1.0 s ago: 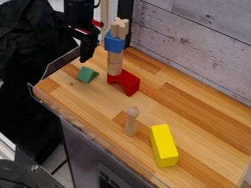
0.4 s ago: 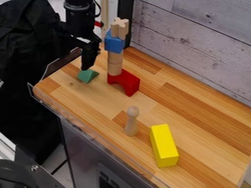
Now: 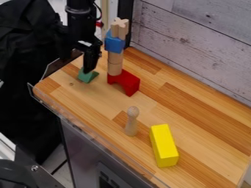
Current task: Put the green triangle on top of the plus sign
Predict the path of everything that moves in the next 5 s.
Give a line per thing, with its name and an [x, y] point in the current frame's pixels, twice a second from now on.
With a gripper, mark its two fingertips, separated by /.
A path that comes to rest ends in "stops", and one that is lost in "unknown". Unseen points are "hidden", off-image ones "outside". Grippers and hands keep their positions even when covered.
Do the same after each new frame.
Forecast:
green triangle block: [87, 75] [87, 75] [86, 74] [83, 73] [75, 59] [66, 42] [64, 30] hidden hidden [106, 2] [112, 8]
black robot gripper: [64, 60]/[87, 73] [67, 70]/[89, 80] [69, 74]/[89, 82] [71, 76]/[86, 82] [64, 63]/[79, 68] [54, 46]/[71, 51] [53, 33]/[70, 38] outside outside [92, 5]/[111, 11] [98, 13]/[118, 19]

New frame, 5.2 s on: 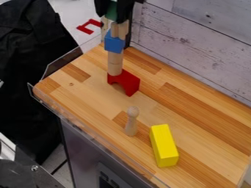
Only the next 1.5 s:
green triangle block: [114, 11] [118, 14] stops
black robot gripper: [101, 16]/[120, 22] [103, 16]/[124, 23] [96, 11]/[125, 19] [81, 2]/[111, 6]

